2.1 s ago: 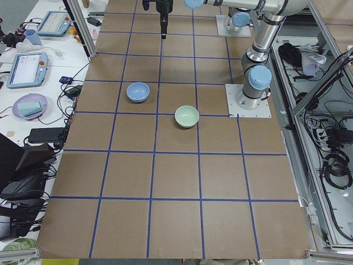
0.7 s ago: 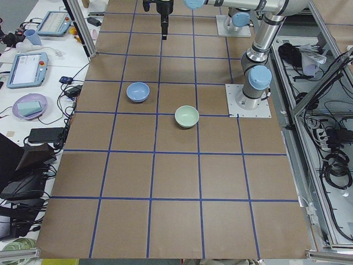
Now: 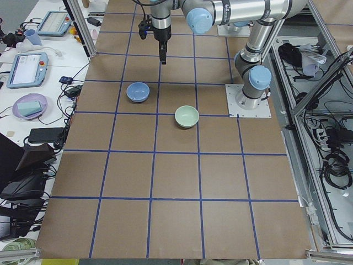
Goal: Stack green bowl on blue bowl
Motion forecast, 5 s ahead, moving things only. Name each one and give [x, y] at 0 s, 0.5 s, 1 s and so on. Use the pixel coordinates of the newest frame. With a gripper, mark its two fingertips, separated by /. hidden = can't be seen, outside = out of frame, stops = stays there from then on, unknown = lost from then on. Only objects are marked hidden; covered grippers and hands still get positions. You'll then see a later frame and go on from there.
robot's left gripper: [163, 62]/[164, 49] [172, 93]/[172, 79] [183, 119]/[183, 104] [183, 128]/[184, 113] [184, 133]/[185, 119] [187, 134]/[187, 119] [188, 133]/[188, 119] [188, 133]/[189, 121] [188, 130]/[188, 125] stops

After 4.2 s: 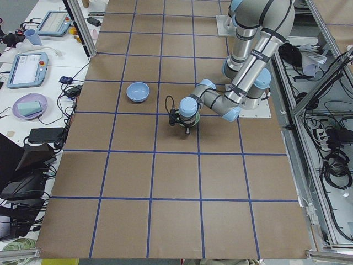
green bowl: [188, 117] [188, 117] [188, 117] [188, 116] [175, 105] [162, 94] [149, 82] [140, 76] [139, 78] [137, 80] [136, 83]
robot's left gripper: [188, 129]/[188, 126] [188, 129]/[188, 126] [188, 129]/[188, 126] [187, 127]/[187, 125] [181, 122]/[182, 121] [168, 110]/[168, 109] [151, 95]/[151, 94] [142, 88]/[141, 87] [138, 88]/[137, 87] [137, 91]/[137, 90] [138, 93]/[137, 91]

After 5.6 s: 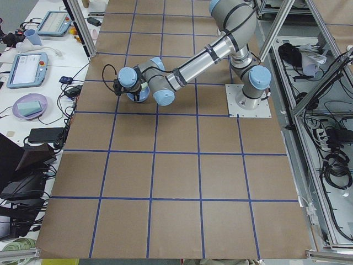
green bowl: [136, 84] [137, 88] [137, 91] stops
robot's left gripper: [138, 94]/[138, 92] [138, 95]/[138, 93] [137, 96]/[137, 94] [137, 98]/[136, 90] [137, 91]/[136, 80] [142, 72]/[142, 61] [153, 52]/[154, 41] [165, 41]/[166, 30] [167, 38]/[169, 27] stops

